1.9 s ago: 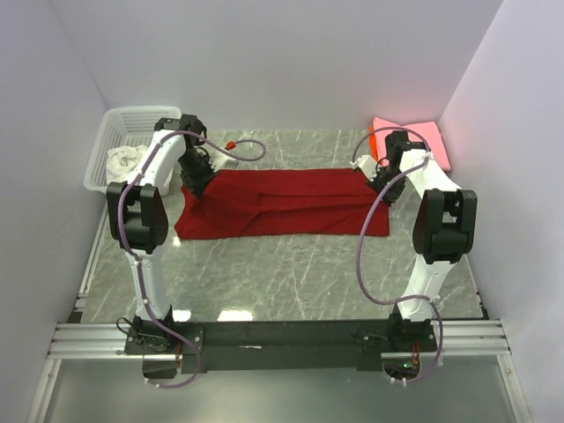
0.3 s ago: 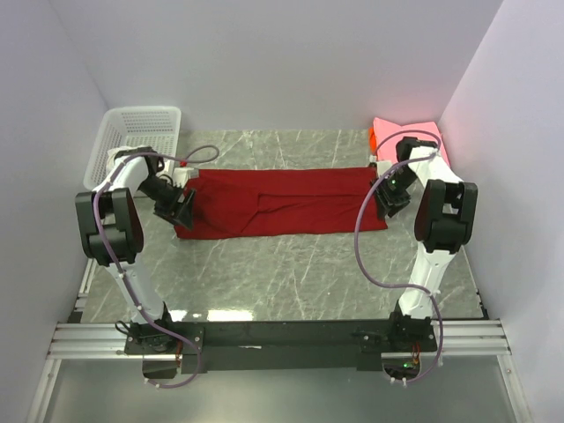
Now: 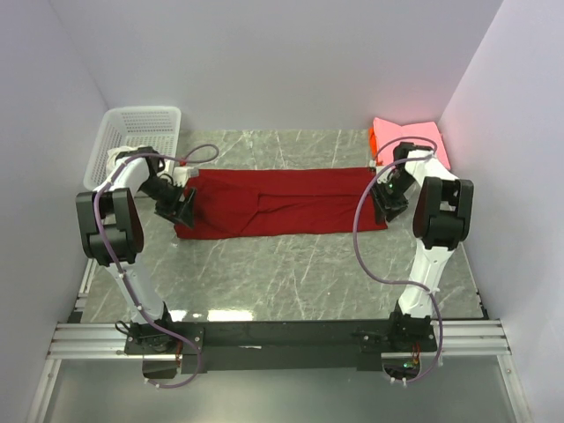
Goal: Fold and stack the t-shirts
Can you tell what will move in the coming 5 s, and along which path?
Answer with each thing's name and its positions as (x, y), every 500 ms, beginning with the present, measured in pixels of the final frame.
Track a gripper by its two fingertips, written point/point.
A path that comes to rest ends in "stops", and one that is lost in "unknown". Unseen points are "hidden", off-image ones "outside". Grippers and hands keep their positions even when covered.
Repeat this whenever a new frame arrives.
dark red t-shirt: (282, 203) (282, 203) (283, 203) (293, 212) stops
robot's left gripper: (180, 223)/(194, 227) (183, 227)/(194, 229) (187, 232)/(190, 232) (189, 246)/(189, 246) (191, 225)/(200, 226) (201, 215)/(209, 214) stops
robot's right gripper: (377, 223)/(386, 221) (379, 228)/(383, 228) (384, 228)/(384, 228) (397, 242)/(397, 242) (387, 220)/(396, 218) (303, 203)/(307, 197) (242, 234)/(244, 226) (243, 241)/(245, 234) (244, 246)/(246, 239) (248, 249)/(249, 244) (248, 247)/(248, 244)

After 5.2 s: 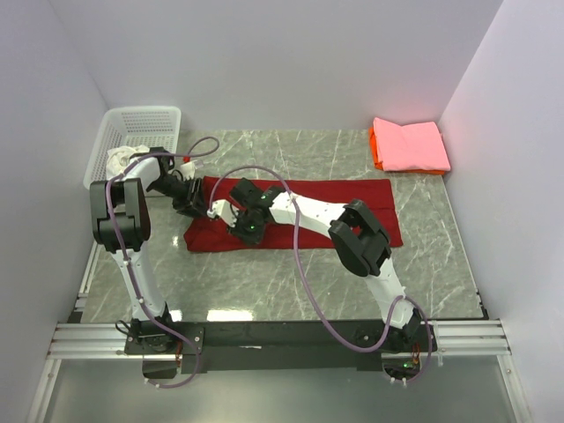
robot's left gripper: (203, 218)/(210, 216) (203, 217)/(209, 216) (205, 215)/(206, 215) (209, 199)/(210, 198) (203, 218)/(209, 214) (196, 223)/(203, 220) (200, 222)/(200, 222) (205, 201)/(205, 201) (196, 224)/(202, 222) stops
robot's right gripper: (247, 246)/(247, 243) (245, 240)/(245, 240) (246, 237)/(246, 237) (258, 202)/(258, 202) (239, 234)/(241, 227) (240, 239)/(242, 232) (239, 240)/(243, 230) (241, 242)/(247, 227) (244, 239)/(249, 224) stops

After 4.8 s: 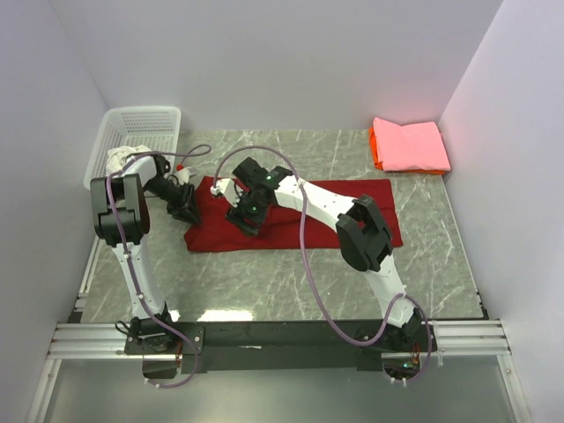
robot's left gripper: (198, 224)/(202, 222) (204, 210)/(204, 210) (218, 188)/(218, 188) (221, 181)/(221, 181) (221, 181)/(221, 181) (221, 182)/(221, 182) (220, 183)/(220, 183) (218, 187)/(218, 187) (218, 202)/(218, 202) (210, 213)/(214, 210) (218, 203)/(222, 203)
robot's right gripper: (246, 236)/(252, 221) (246, 235)/(252, 219) (246, 227)/(254, 210) (235, 234)/(243, 219) (235, 236)/(241, 220) (242, 233)/(243, 231) (253, 208)/(253, 208) (259, 189)/(259, 189) (266, 201)/(266, 201) (266, 212)/(270, 200) (327, 172)/(333, 167)

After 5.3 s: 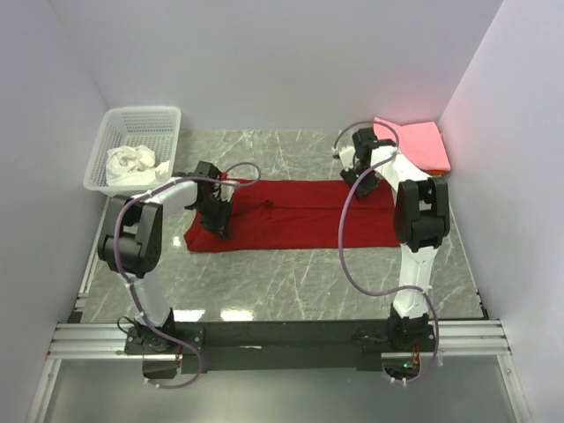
dark red t-shirt: (293, 214) (294, 220) (286, 225) (282, 226) (280, 234) (277, 235) (276, 223) stops
robot's left gripper: (223, 237)/(226, 238) (218, 213)/(220, 214) (220, 171)/(224, 172) (224, 163)/(228, 164) (235, 189)/(238, 190) (252, 181)/(253, 181) (238, 161)/(245, 163) (227, 172)/(238, 177) (220, 185)/(231, 217) (246, 292)/(241, 313) (244, 293)/(239, 310)
robot's right gripper: (357, 201)/(361, 198) (357, 238)/(360, 235) (321, 260)/(324, 255) (331, 257)/(333, 254) (311, 287)/(312, 284) (311, 243)/(314, 239) (303, 178)/(306, 176) (306, 183)/(313, 178) (305, 211)/(316, 180) (310, 303)/(306, 283) (315, 310)/(308, 293)

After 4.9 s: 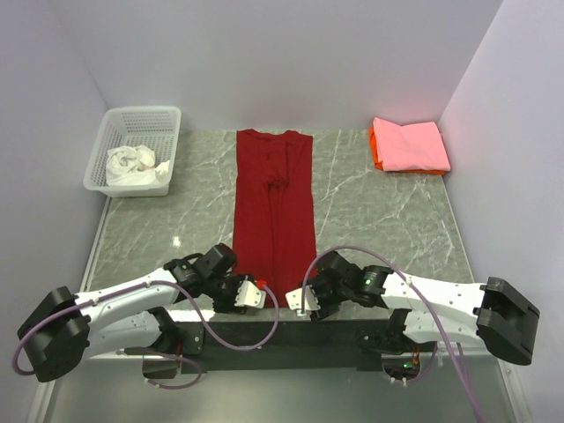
dark red t-shirt: (275, 220) (275, 219) (275, 218) (275, 215) (275, 195) (274, 185) (274, 184) (274, 184) (274, 184) (274, 184) (273, 194)
robot's left gripper: (244, 294)/(240, 310) (243, 294)/(239, 309) (246, 296)/(246, 296) (243, 288)/(243, 288) (243, 220)/(243, 220) (244, 186)/(244, 186) (241, 173)/(242, 186) (235, 209)/(236, 223) (239, 223)/(238, 235) (240, 228)/(240, 230) (234, 208)/(234, 208)
robot's right gripper: (313, 309)/(307, 291) (312, 308)/(307, 297) (306, 297)/(306, 297) (305, 282)/(305, 282) (306, 222)/(306, 222) (301, 184)/(301, 184) (304, 191)/(303, 174) (303, 229)/(301, 216) (305, 239)/(303, 228) (305, 231)/(305, 231) (304, 199)/(304, 199)

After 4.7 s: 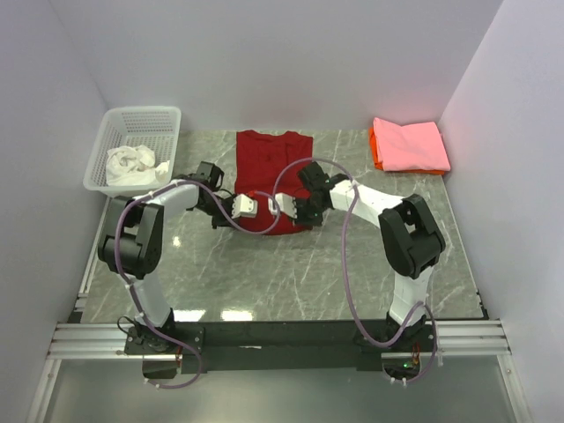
dark red t-shirt: (274, 183) (272, 201) (271, 224) (270, 252) (270, 245) (271, 239) (274, 238) (277, 237) (278, 235) (279, 235) (281, 228)
robot's left gripper: (238, 226)/(238, 226) (233, 201)/(233, 201) (223, 252)/(223, 252) (227, 235)/(227, 235) (230, 211)/(230, 211) (236, 203)/(236, 203) (240, 201)/(240, 202) (238, 184)/(242, 192) (249, 201)/(256, 204) (251, 247)/(257, 240) (241, 221)/(249, 216)
robot's right gripper: (303, 225)/(303, 225) (307, 200)/(307, 200) (316, 257)/(316, 257) (315, 239)/(315, 239) (312, 217)/(312, 217) (314, 213)/(314, 213) (316, 215)/(316, 215) (320, 207)/(321, 200) (302, 207)/(308, 200) (294, 267)/(299, 269) (307, 235)/(314, 234)

